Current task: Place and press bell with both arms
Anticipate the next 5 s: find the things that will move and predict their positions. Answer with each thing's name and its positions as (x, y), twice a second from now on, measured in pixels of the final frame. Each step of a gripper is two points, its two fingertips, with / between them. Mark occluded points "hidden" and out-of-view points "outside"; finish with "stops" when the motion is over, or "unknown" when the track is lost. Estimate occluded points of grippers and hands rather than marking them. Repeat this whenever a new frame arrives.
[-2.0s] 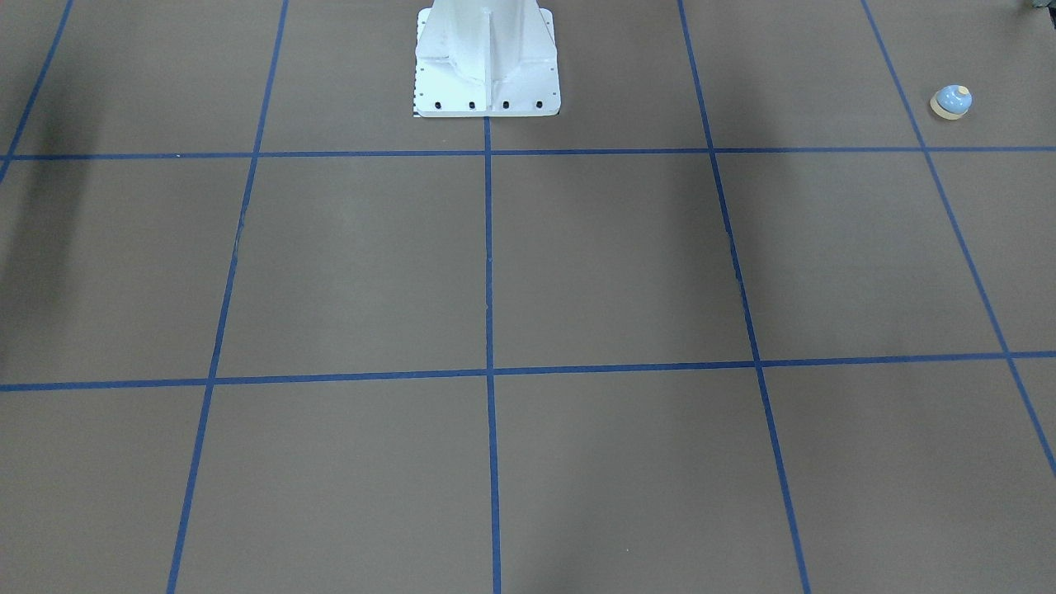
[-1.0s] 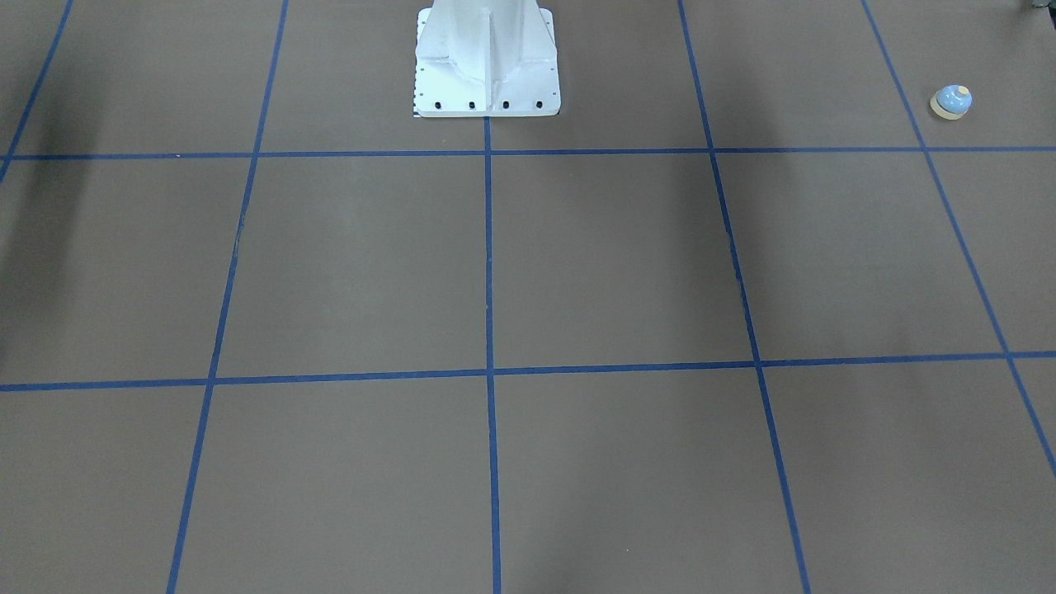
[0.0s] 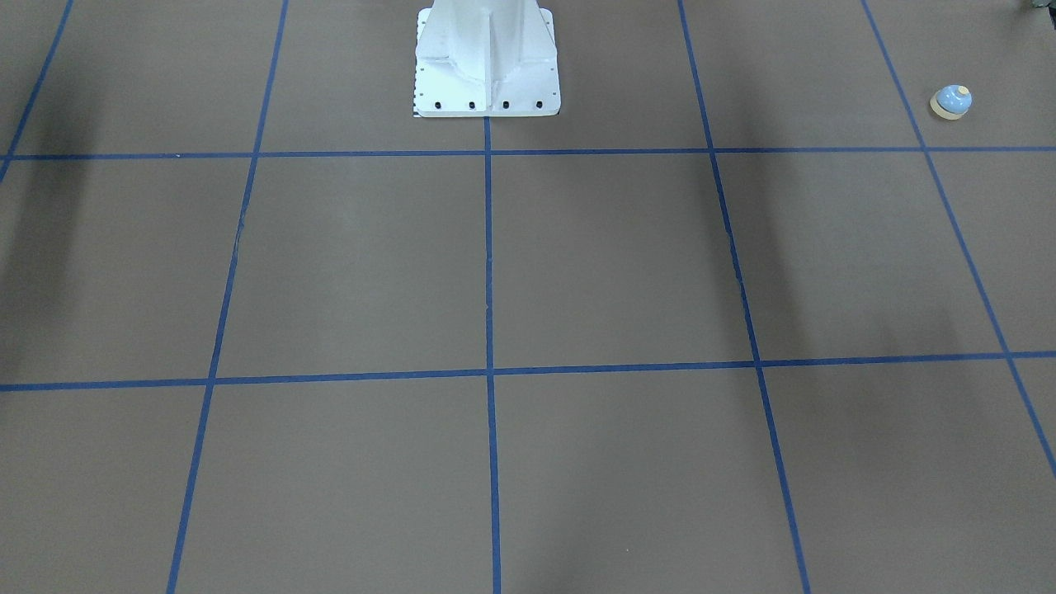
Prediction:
robot's left gripper: outside outside/(1053, 157) (1037, 135)/(987, 133) (1014, 117)/(967, 113) (1003, 114)/(957, 105) (992, 111)/(947, 101) (987, 109)/(943, 98) (981, 108)/(937, 96) (975, 110)/(931, 98) stops

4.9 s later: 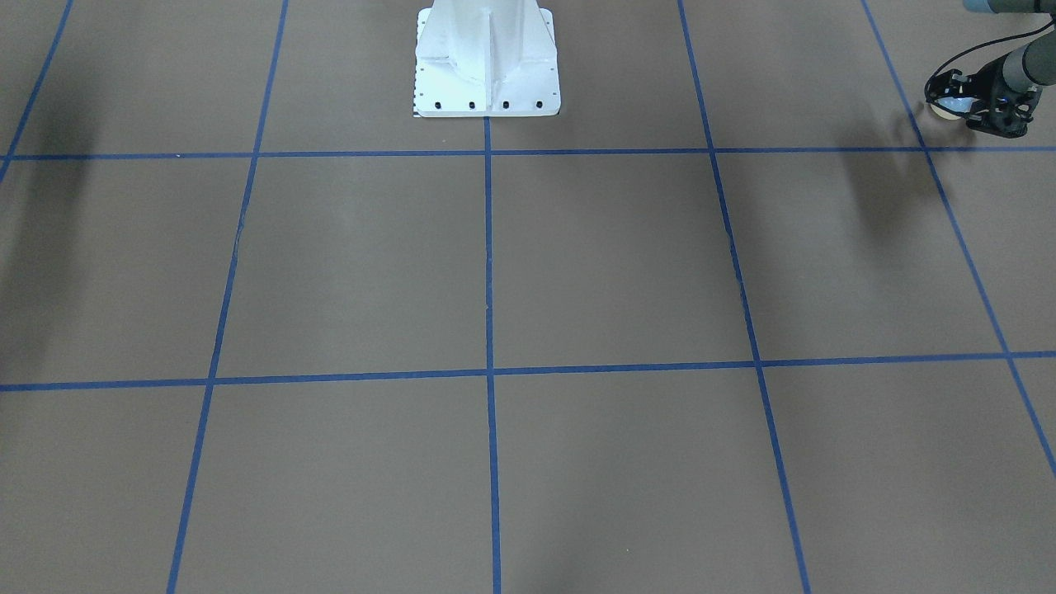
small blue bell: (952, 102) (931, 97) (909, 92) (854, 113) (762, 165) (669, 217) (612, 249) hidden hidden hidden hidden
robot's left gripper: (972, 108)/(931, 97) (961, 107)/(930, 99) (927, 96)/(901, 84) (880, 110)/(854, 96) (822, 161)/(791, 148) (725, 226)/(685, 216) (588, 266)/(546, 260) (517, 287)/(477, 285) stops

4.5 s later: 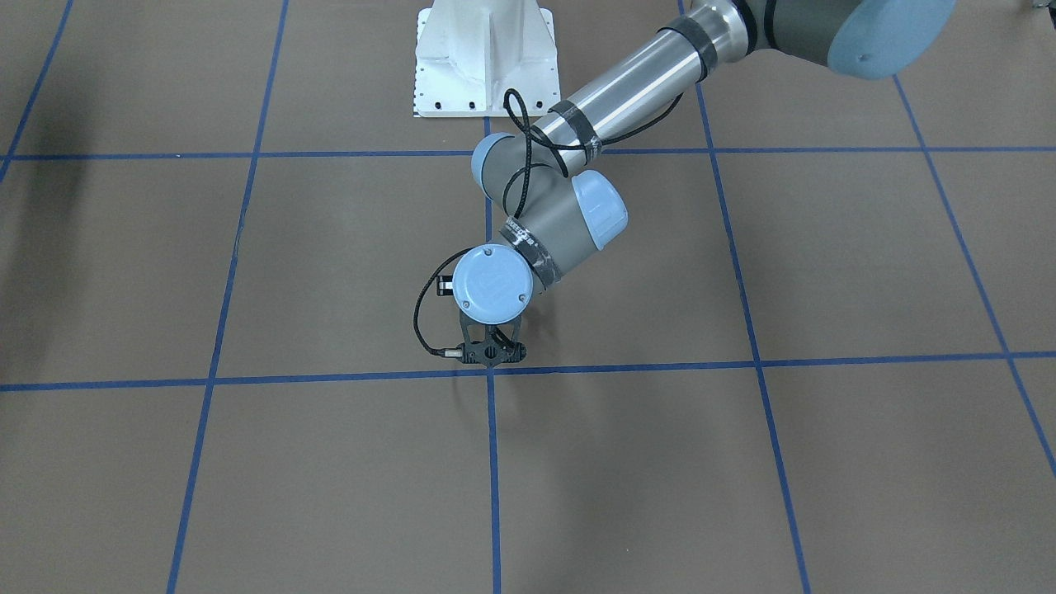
robot's left gripper: (510, 283)/(470, 283) (512, 283)/(470, 283) (517, 289)/(463, 288) (598, 281)/(538, 279) (751, 255)/(692, 250) (799, 250)/(739, 245) (807, 250)/(748, 246) (808, 250)/(749, 245) (807, 248)/(748, 243) (809, 248)/(750, 242) (833, 248)/(774, 241)
robot's right gripper: outside outside outside (119, 287)/(50, 303) (334, 285)/(299, 289) (465, 275)/(465, 275) (494, 277)/(494, 277) (493, 278)/(493, 278) (491, 280)/(491, 280) (489, 278)/(489, 278) (376, 270)/(376, 270)

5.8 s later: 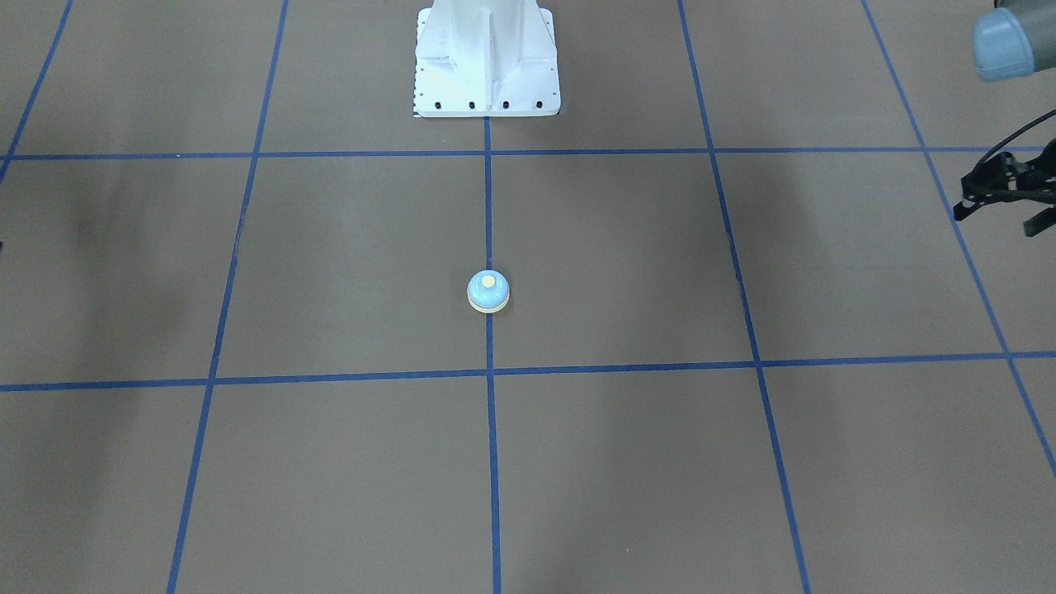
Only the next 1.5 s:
robot's left gripper: (1021, 232)/(956, 216) outside/(1023, 195) outside/(1031, 193) outside
robot's right gripper: (11, 250)/outside outside outside outside

